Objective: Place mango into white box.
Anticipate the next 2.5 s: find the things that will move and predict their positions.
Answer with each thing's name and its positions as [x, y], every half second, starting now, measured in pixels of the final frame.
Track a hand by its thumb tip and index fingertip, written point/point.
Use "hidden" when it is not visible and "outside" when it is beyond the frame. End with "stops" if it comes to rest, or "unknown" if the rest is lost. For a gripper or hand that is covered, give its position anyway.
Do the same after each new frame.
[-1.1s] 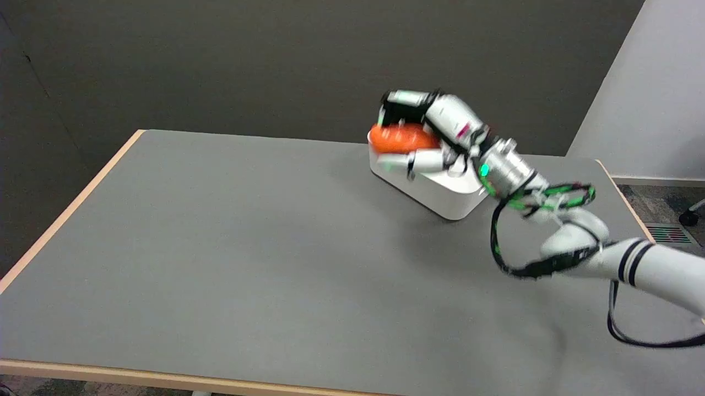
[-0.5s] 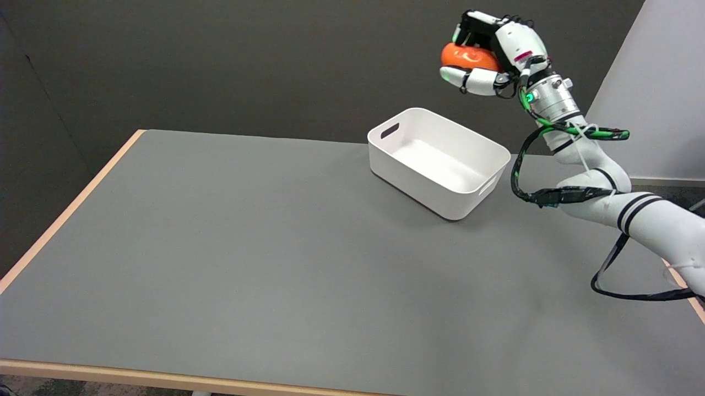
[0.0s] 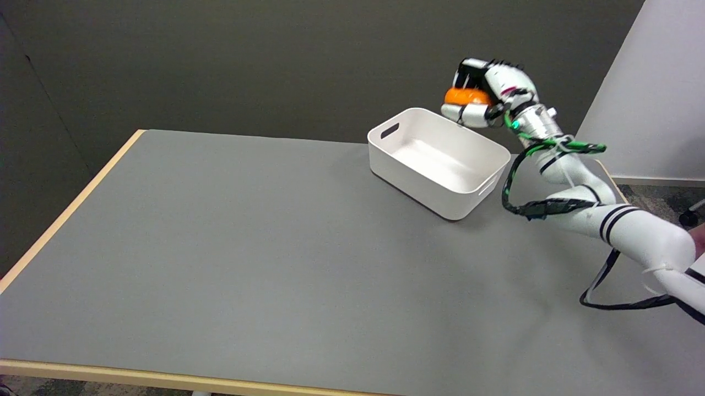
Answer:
orange mango: [468, 99] [442, 144] [444, 150] [464, 177] stops
white five-fingered robot hand: [443, 109]/[455, 87] [419, 155]/[428, 133] [418, 161]/[427, 118] [421, 147]/[432, 103] [474, 120]/[474, 95] [553, 151]/[555, 131]

